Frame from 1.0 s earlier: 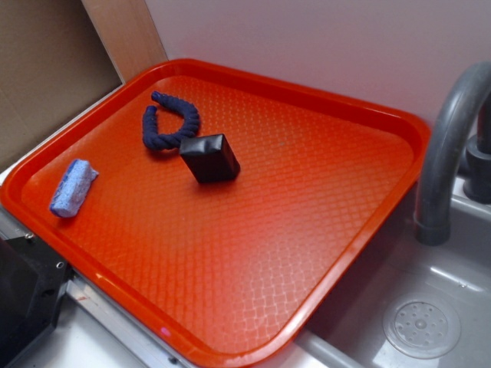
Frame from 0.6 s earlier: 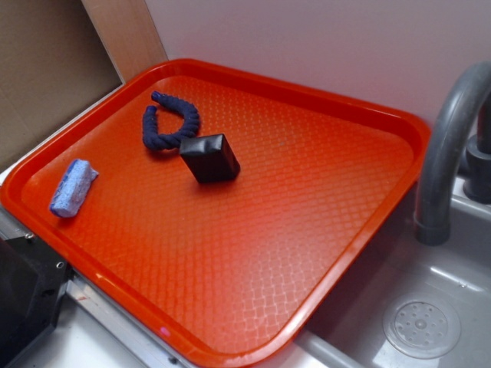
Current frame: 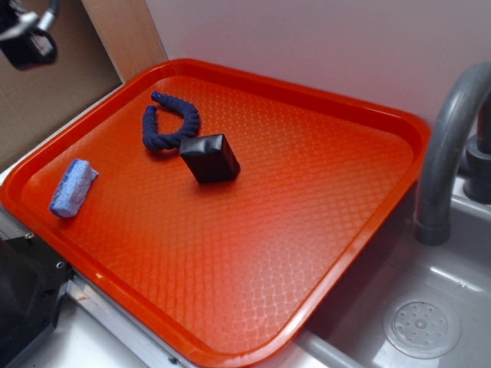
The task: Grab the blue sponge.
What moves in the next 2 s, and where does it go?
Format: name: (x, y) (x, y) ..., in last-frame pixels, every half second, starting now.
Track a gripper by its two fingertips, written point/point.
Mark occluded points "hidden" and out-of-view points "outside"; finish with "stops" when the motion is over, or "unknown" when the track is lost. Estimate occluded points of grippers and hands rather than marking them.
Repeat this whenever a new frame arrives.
robot's right gripper: outside/(38, 60) (10, 107)/(65, 108) (29, 152)/(81, 161) (57, 182)/(104, 186) (68, 185)/(103, 188)

